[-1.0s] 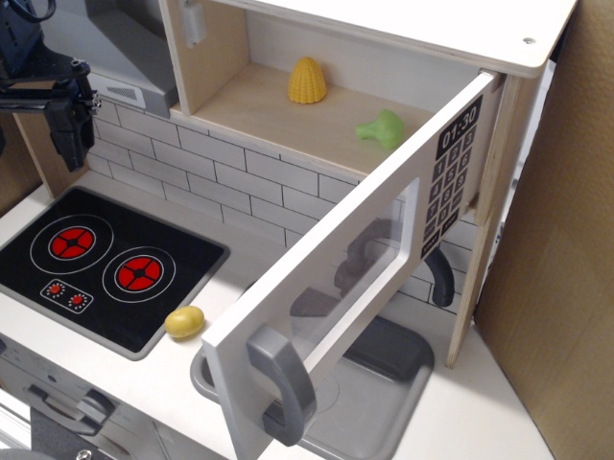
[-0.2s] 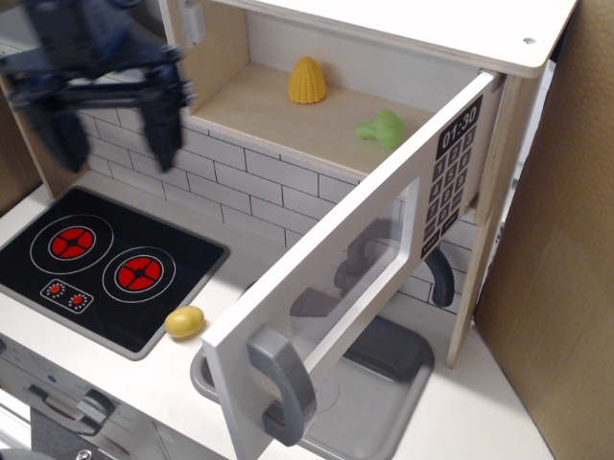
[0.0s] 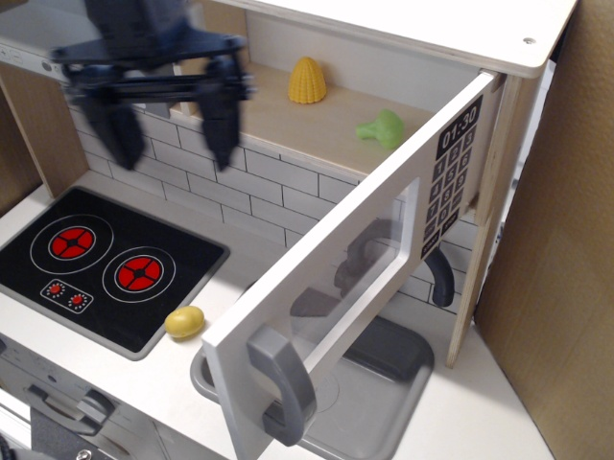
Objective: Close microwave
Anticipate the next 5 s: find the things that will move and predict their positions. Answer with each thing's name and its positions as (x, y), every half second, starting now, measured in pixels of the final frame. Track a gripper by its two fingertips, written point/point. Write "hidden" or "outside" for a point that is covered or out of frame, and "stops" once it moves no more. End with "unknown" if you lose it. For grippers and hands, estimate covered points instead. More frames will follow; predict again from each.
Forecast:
white microwave door: (361, 256) (361, 256) (361, 256) (333, 230) (304, 199) (297, 188) (297, 188) (298, 183) (299, 161) (301, 140) (307, 126)
black robot gripper: (131, 170)/(223, 171) (223, 176)/(323, 183) (271, 200)/(370, 218) (235, 200)/(327, 219) (185, 169)/(273, 188) (156, 140)/(249, 160) (201, 217)/(302, 240) (217, 271)/(306, 287) (206, 236)/(289, 247) (196, 201)/(273, 207) (197, 182)/(270, 188)

